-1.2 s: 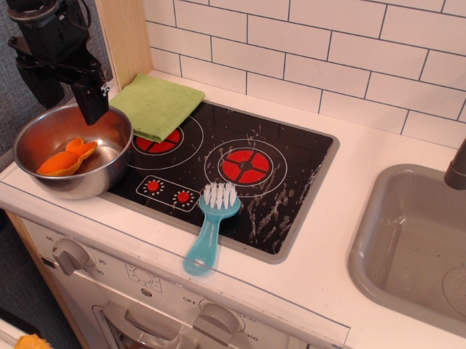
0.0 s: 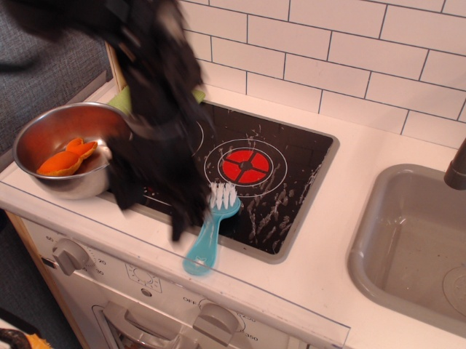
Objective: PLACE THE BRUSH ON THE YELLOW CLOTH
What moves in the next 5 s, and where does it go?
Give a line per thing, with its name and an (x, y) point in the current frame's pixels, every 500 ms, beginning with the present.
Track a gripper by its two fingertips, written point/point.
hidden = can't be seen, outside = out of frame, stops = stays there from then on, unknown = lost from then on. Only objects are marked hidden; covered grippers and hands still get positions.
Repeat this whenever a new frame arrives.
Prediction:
teal brush with white bristles: (212, 226) (210, 228) (208, 232) (208, 233) (222, 225) (220, 188) (206, 125) (189, 72) (169, 85) (164, 84) (166, 93)
black robot gripper: (122, 209)/(176, 240) (158, 237)/(205, 264) (165, 235)/(216, 255) (170, 215)/(224, 232) (190, 209)/(237, 223) (193, 176)/(234, 187) (182, 116)/(219, 126) (169, 67)/(201, 76) (150, 80)/(181, 89) (145, 77)/(176, 87) (140, 71)/(177, 82)

